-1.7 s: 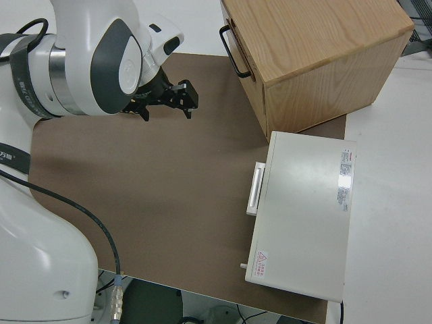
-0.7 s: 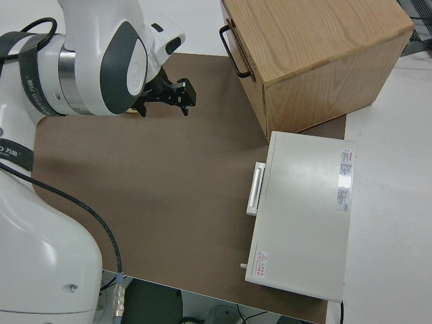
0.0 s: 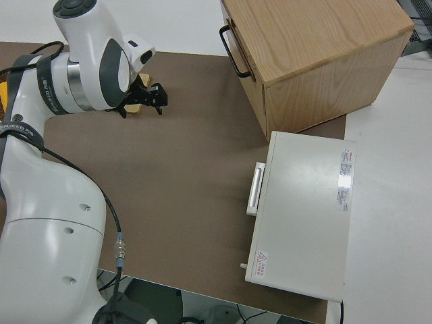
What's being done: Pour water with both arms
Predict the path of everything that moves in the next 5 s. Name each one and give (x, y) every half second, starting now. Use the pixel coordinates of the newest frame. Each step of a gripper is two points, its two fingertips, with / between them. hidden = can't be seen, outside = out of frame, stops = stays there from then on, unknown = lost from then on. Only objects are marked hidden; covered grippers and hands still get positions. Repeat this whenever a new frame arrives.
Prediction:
pink mug: hidden hidden (118, 66) (118, 66) (118, 66) (118, 66) (118, 66) (118, 66) (123, 64) (130, 62) (138, 59)
right gripper: (124, 118)/(161, 114) (122, 107)/(154, 104) (120, 96)/(148, 94) (118, 86)/(142, 85) (116, 78)/(137, 76) (114, 70)/(133, 67) (116, 66)/(130, 64) (119, 65)/(129, 63) (125, 63)/(134, 61) (132, 61)/(141, 59) (140, 59)/(148, 57)

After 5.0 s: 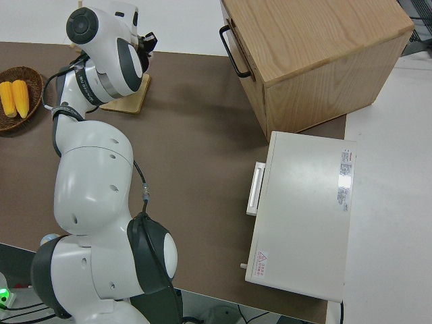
pink mug: (138, 59) (149, 56) (156, 70) (145, 95) (116, 125) (90, 143) (68, 154) (45, 164) (38, 168) hidden hidden
right gripper: (140, 59)/(148, 57) (152, 56)/(160, 54) (159, 68)/(167, 66) (149, 93)/(156, 93) (121, 125)/(128, 127) (94, 145)/(101, 147) (68, 156)/(74, 159) (42, 168)/(47, 171) (30, 167)/(42, 174) (39, 153)/(58, 164) (56, 135)/(79, 146)

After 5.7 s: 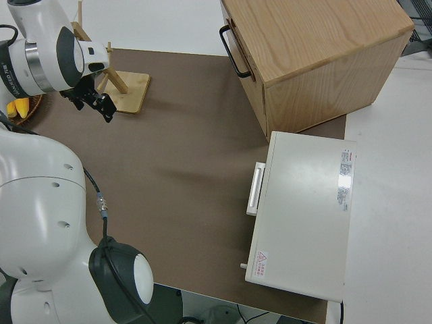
right gripper: (79, 109)/(108, 122) (109, 110)/(141, 119) (138, 111)/(174, 116) (166, 111)/(205, 112) (171, 107)/(210, 109) (175, 103)/(216, 105) (174, 100)/(215, 102) (171, 98)/(212, 100) stops

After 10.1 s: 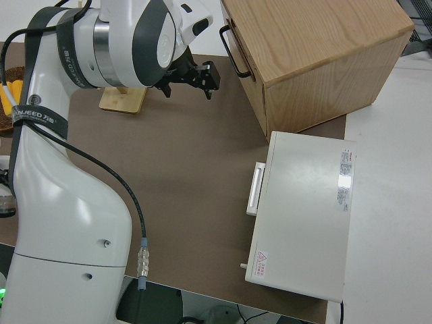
clear water cup with white top: (4, 186) (2, 180) (0, 173) hidden hidden hidden hidden hidden hidden hidden hidden
left gripper: (15, 192)/(13, 174) (9, 180)/(7, 165) (3, 169)/(1, 156) outside outside outside outside outside outside outside outside

